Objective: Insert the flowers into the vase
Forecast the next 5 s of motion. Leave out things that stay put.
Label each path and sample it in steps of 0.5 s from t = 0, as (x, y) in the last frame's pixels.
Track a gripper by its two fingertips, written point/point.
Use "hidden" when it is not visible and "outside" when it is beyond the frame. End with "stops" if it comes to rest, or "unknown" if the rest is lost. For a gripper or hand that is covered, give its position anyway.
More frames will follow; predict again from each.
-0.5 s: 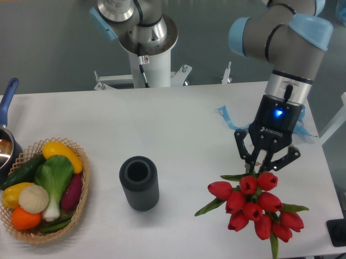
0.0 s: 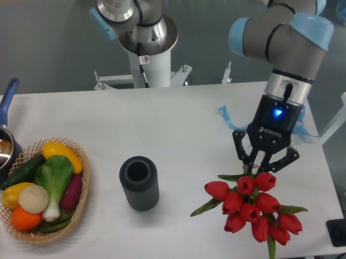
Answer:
red tulip bouquet: (252, 205) (218, 185) (183, 165) (134, 130) (115, 134) (113, 143) (113, 153) (120, 166) (123, 170) (126, 172) (125, 176)
gripper: (254, 183)/(247, 180) (238, 188)/(231, 185) (195, 173)/(188, 168) (142, 134)/(137, 129) (129, 141)/(125, 136) (127, 149)/(122, 143) (123, 155)/(119, 150) (129, 170)/(125, 164) (132, 171)/(127, 164) (132, 171)/(127, 163) (151, 180)/(131, 154)

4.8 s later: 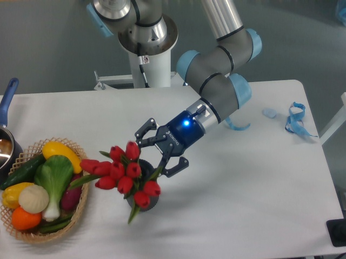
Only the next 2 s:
red tulip bouquet: (125, 178) (125, 174) (125, 171) stops
gripper: (147, 179)/(129, 155) (162, 179)/(139, 151) (180, 166)/(155, 143) (265, 128)/(233, 118) (290, 104)/(260, 94)

